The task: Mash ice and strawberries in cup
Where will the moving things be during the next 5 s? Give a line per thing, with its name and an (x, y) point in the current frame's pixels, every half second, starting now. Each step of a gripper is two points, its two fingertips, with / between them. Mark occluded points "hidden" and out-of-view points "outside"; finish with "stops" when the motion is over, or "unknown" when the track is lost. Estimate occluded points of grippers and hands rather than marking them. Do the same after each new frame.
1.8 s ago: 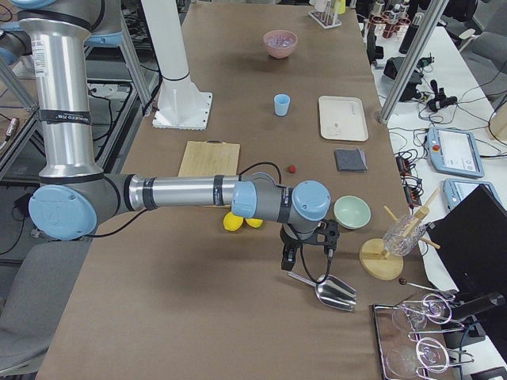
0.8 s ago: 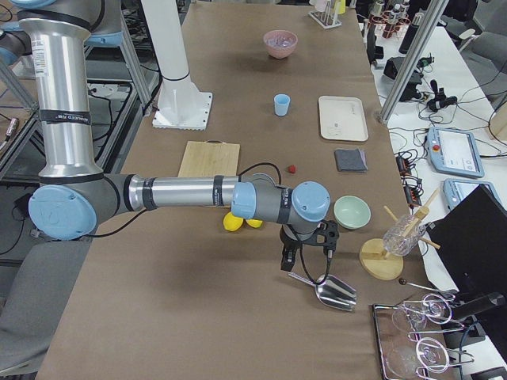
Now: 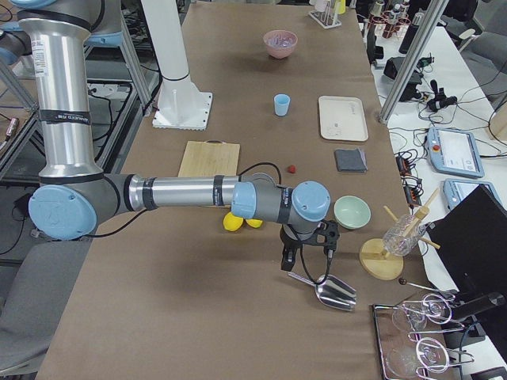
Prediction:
robot's left gripper: outside/(292, 4) outside/(293, 4) outside/(292, 4) outside/(293, 2) outside/(295, 3) (302, 0)/(298, 5) (307, 1)/(303, 8) (309, 6)/(304, 13) (303, 18)/(299, 24) (294, 31)/(289, 36) (288, 39)/(284, 43)

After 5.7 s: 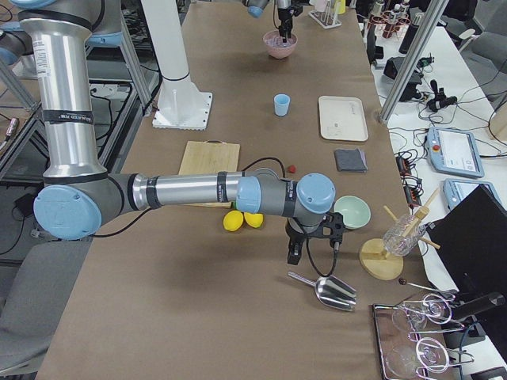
clear ice cube: (283, 44) (283, 44) (283, 44) (283, 44) (283, 44) (283, 44) (288, 45) (293, 46) (293, 54) (282, 82) (279, 90)
robot's left gripper: (289, 42)/(284, 46) (289, 43)/(284, 47) (288, 43)/(283, 47) (287, 44)/(282, 48) (285, 46)/(282, 49) (284, 47)/(282, 48) (284, 43)/(282, 44) (292, 36)/(291, 37) (293, 59)/(293, 59) (281, 84)/(281, 84) (278, 92)/(278, 93)

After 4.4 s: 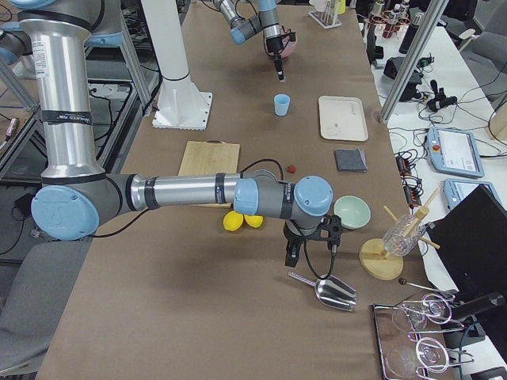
clear ice cube: (282, 81) (279, 89) (280, 92) (280, 94) hidden hidden hidden hidden hidden hidden hidden
robot's left gripper: (282, 82)/(282, 83) (278, 91)/(278, 92) (279, 94)/(279, 95) (281, 92)/(279, 95) (285, 65)/(282, 72) (278, 46)/(274, 55) (279, 34)/(274, 43) (287, 35)/(282, 43) (291, 40)/(285, 47) (293, 44)/(287, 51) (293, 45)/(288, 52)

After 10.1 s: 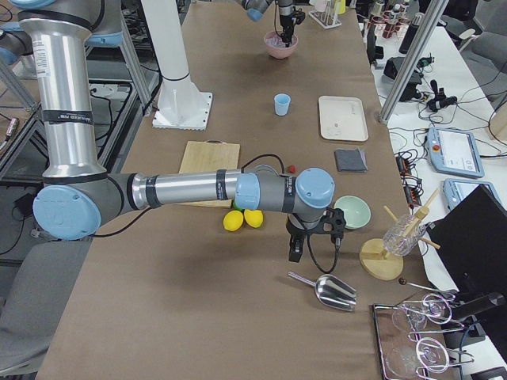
clear ice cube: (287, 46) (292, 44) (298, 43) (301, 46) (292, 65) (284, 83) (280, 95) (281, 98) hidden hidden hidden
robot's left gripper: (289, 48)/(287, 51) (291, 38)/(289, 41) (299, 35)/(297, 38) (298, 58)/(296, 59) (276, 89)/(274, 91) (277, 92)/(275, 94) (281, 96)/(279, 98) (283, 96)/(281, 99) (289, 86)/(286, 92) (292, 56)/(288, 65) (289, 29)/(283, 39)

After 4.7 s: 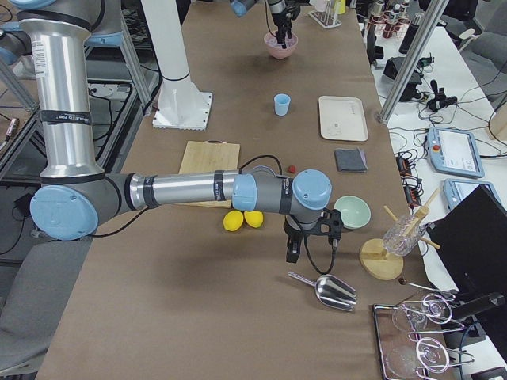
robot's left gripper: (290, 43)/(285, 53) (289, 26)/(283, 36) (288, 29)/(285, 38) (286, 31)/(283, 39) (282, 38)/(280, 45) (280, 40)/(278, 47) (280, 40)/(278, 47) stops

